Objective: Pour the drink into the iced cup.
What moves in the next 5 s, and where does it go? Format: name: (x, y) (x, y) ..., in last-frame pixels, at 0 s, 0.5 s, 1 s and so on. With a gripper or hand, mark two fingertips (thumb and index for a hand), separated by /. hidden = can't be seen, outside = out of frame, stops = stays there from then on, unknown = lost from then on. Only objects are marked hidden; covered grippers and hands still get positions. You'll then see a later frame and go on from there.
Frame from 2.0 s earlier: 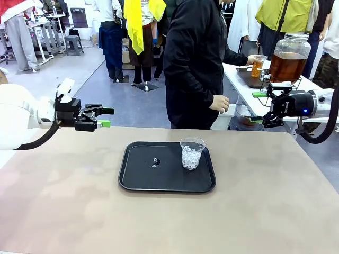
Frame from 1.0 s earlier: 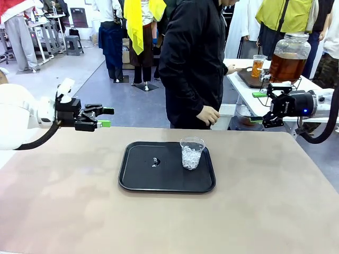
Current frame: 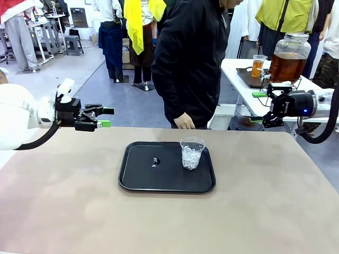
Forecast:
hand on the left: (191, 125)/(194, 129) (180, 125)/(183, 129) (168, 114)/(172, 119) (176, 116)/(180, 126) (188, 121)/(193, 138) (189, 120)/(194, 137) (183, 120)/(189, 136) (181, 121)/(187, 135) (181, 120)/(188, 134) stops
hand on the right: outside (207, 122)/(208, 126) (206, 126)/(208, 129) (210, 125)/(211, 129) (215, 123)/(215, 128) (215, 125)/(213, 129) (212, 126)/(211, 130) (211, 127)/(212, 131) (207, 127)/(209, 131) (204, 127)/(206, 131) (201, 127)/(203, 131)
robot's right gripper: (251, 119)/(253, 96) (251, 119)/(253, 96) (251, 119)/(253, 96) (251, 119)/(253, 96) (251, 119)/(253, 96) (251, 119)/(253, 96) (251, 115)/(254, 94) (248, 106)/(253, 95) (247, 106)/(252, 97) (245, 106)/(250, 103) (235, 112)/(239, 121)

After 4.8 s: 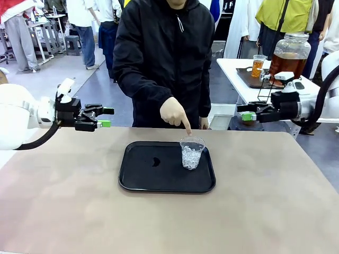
hand on the left: (182, 121)/(190, 135) (182, 122)/(190, 136) (182, 122)/(190, 135) (182, 122)/(190, 136) (181, 122)/(190, 136) (182, 123)/(190, 136) (182, 122)/(190, 136) (176, 117)/(185, 128) (159, 114)/(164, 120) (140, 122)/(139, 125) (138, 124)/(136, 128)
robot's right gripper: (238, 110)/(243, 116) (233, 113)/(236, 124) (233, 114)/(236, 125) (225, 124)/(228, 137) (218, 132)/(222, 144) (210, 136)/(214, 148) (204, 141)/(208, 154) (201, 145)/(207, 157) (197, 146)/(203, 159) (194, 148)/(201, 161) (189, 148)/(195, 162)

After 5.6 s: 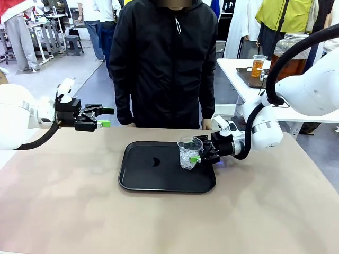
clear plastic cup with ice: (189, 152) (189, 149) (189, 146) (191, 130) (193, 111) (194, 107) stops
hand on the left: (135, 126)/(132, 130) (134, 126)/(132, 130) (134, 125)/(132, 130) (138, 125)/(135, 130) (142, 125)/(140, 130) (159, 105)/(157, 113) (179, 80)/(177, 91) (196, 65)/(193, 77) (204, 88)/(194, 93) (206, 92)/(194, 97) (206, 92)/(193, 97)
hand on the right: (203, 128)/(206, 132) (203, 128)/(206, 132) (203, 128)/(206, 132) (206, 128)/(208, 132) (209, 128)/(211, 131) (211, 127)/(212, 131) (212, 127)/(213, 131) (213, 127)/(213, 131) (214, 127)/(213, 130) stops
robot's right gripper: (185, 147)/(190, 160) (184, 148)/(188, 158) (184, 144)/(188, 153) (188, 114)/(192, 123) (189, 103)/(192, 110) stops

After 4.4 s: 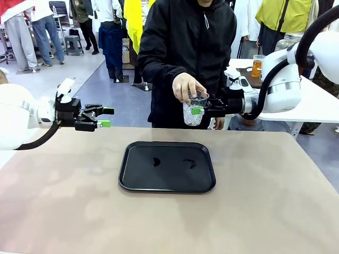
clear plastic cup with ice: (194, 107) (194, 107) (194, 107) (191, 105) (188, 102) (185, 103) (185, 105) (201, 99) (216, 92) (229, 91) (242, 90)
hand on the left: (206, 92)/(194, 96) (206, 92)/(193, 97) (206, 92)/(192, 98) (202, 90)/(189, 95) (199, 88)/(185, 92) (197, 89)/(183, 92) (197, 92)/(183, 95) (211, 86)/(205, 88) (226, 80)/(228, 82) (239, 77)/(242, 78) (252, 73)/(255, 75)
hand on the right: (217, 126)/(216, 130) (216, 126)/(214, 130) (214, 125)/(213, 129) (215, 125)/(214, 129) (216, 124)/(215, 129) (217, 125)/(215, 129) (216, 125)/(215, 129) (220, 111)/(219, 115) (225, 97)/(224, 101) (232, 93)/(232, 94) (241, 91)/(242, 89)
robot's right gripper: (189, 104)/(192, 111) (189, 104)/(192, 111) (189, 104)/(192, 111) (193, 103)/(198, 111) (211, 103)/(217, 111) (231, 112)/(237, 123) stops

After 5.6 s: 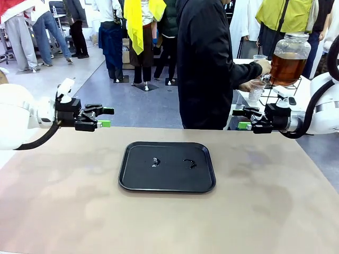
clear plastic cup with ice: (256, 90) (256, 90) (256, 89) (255, 89) (255, 89) (255, 88) (249, 84) (239, 77) (253, 67) (259, 74) (262, 77)
hand on the left: (267, 69)/(270, 71) (268, 70)/(270, 73) (269, 71)/(271, 74) (268, 71)/(270, 74) (267, 71)/(269, 74) (265, 71)/(267, 74) (262, 72)/(264, 75) (258, 74)/(261, 78) (248, 81)/(250, 86) (242, 85)/(245, 90) (242, 86)/(244, 90)
hand on the right: (251, 89)/(253, 83) (251, 89)/(253, 83) (250, 88)/(252, 82) (250, 88)/(252, 82) (250, 88)/(252, 82) (249, 87)/(251, 82) (245, 83)/(248, 77) (239, 76)/(244, 71) (254, 66)/(258, 60) (261, 71)/(265, 66) (262, 75)/(266, 70)

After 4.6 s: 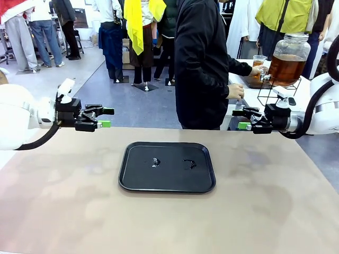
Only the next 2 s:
hand on the left: (241, 86)/(244, 90) (242, 86)/(244, 90) (243, 86)/(245, 90) (235, 90)/(238, 92) (232, 92)/(234, 94)
hand on the right: (261, 72)/(266, 68) (262, 75)/(266, 70) (252, 67)/(252, 61) outside outside

